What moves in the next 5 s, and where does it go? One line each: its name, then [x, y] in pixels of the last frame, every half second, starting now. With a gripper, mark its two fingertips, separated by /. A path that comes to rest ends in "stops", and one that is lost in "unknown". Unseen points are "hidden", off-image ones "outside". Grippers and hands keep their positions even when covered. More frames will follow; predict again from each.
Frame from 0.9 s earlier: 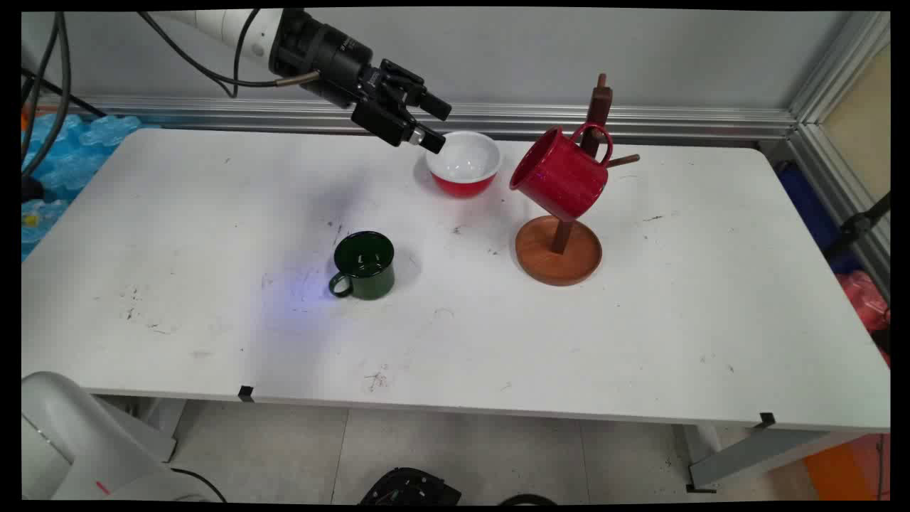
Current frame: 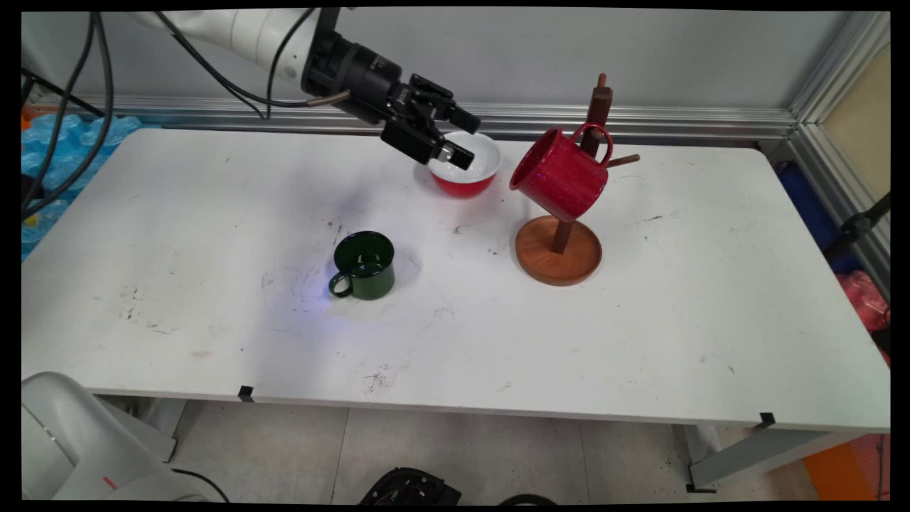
red speckled mug: [563, 174] [563, 174] [563, 174] [563, 174] [563, 174] [567, 176] [568, 177] [573, 176] [580, 175] [585, 176] [591, 176]
black robot gripper: [471, 162]/[476, 127] [494, 171]/[500, 134] [518, 181]/[523, 141] [530, 189]/[537, 149] [542, 193]/[545, 166] [547, 191]/[547, 178] [547, 192]/[548, 182] [550, 189]/[551, 179] [555, 183]/[556, 174] [559, 178]/[560, 169] [563, 175]/[564, 166]

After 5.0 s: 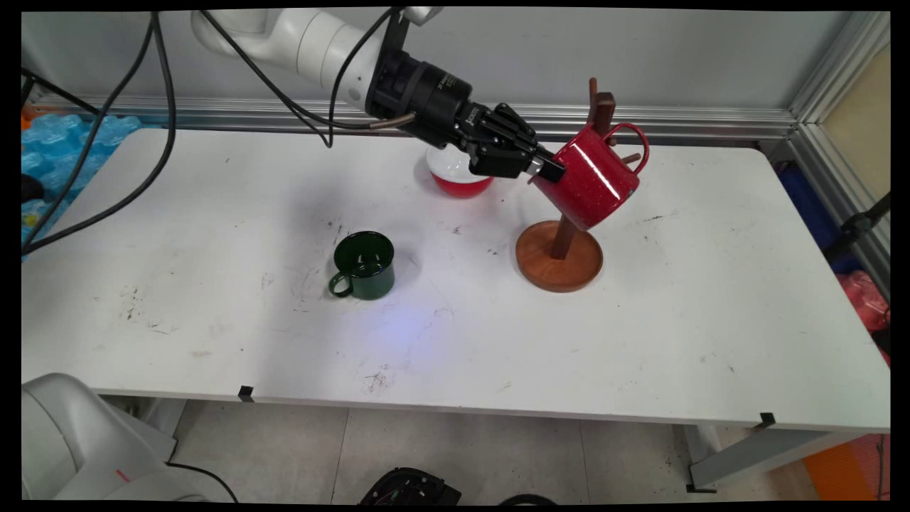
red speckled mug: [591, 176] [593, 178] [590, 179] [566, 186] [539, 188] [511, 185] [485, 185] [464, 187] [443, 189] [424, 191] [408, 191]
black robot gripper: [563, 175]/[564, 166] [564, 175]/[566, 167] [559, 178]/[560, 169] [536, 184]/[537, 175] [508, 185]/[509, 176] [480, 184]/[483, 175] [458, 185]/[461, 177] [436, 188]/[439, 181] [414, 191]/[418, 185] [394, 193]/[398, 188] [379, 193]/[383, 188]

